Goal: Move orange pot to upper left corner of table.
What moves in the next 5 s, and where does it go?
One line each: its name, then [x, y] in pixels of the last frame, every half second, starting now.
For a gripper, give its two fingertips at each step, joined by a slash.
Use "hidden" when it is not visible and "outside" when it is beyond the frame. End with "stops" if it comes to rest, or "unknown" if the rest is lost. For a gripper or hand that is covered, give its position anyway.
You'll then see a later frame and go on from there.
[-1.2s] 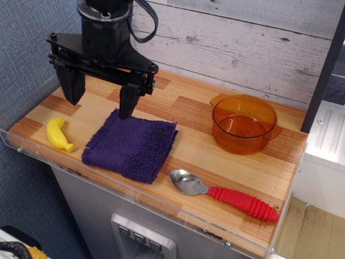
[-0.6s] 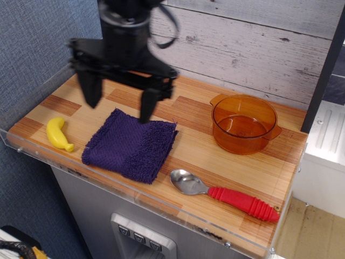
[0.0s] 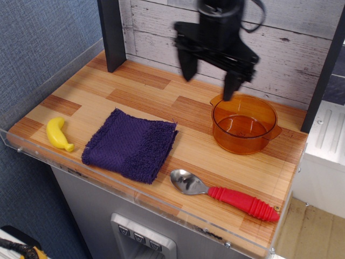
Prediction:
orange transparent pot: [245, 124] [245, 124] [245, 124] [245, 124] [250, 126] [248, 120] [236, 106] [217, 94] [168, 85] [145, 83] [133, 84]
black robot gripper: [188, 80]/[226, 100] [228, 80]/[252, 101] [234, 84]/[253, 107] [232, 93]/[248, 114] [233, 105]/[242, 117] [226, 102]/[231, 106] [212, 89]/[217, 93] [192, 78]/[196, 81] [142, 72]/[147, 75] [119, 74]/[124, 77] [108, 77]/[113, 80]

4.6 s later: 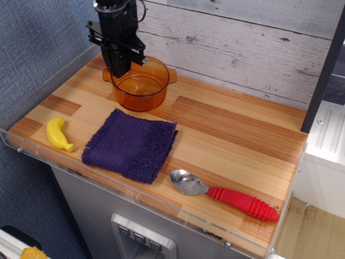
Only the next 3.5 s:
orange transparent pot: [140, 83] [131, 85] [125, 85] stops
black robot gripper: [115, 74]/[120, 77] [106, 78]/[111, 81] [97, 78]/[108, 83] [88, 72]/[111, 80] [84, 55]/[116, 68] [92, 52]/[131, 68] [116, 80]/[164, 96] [160, 97]/[214, 122]

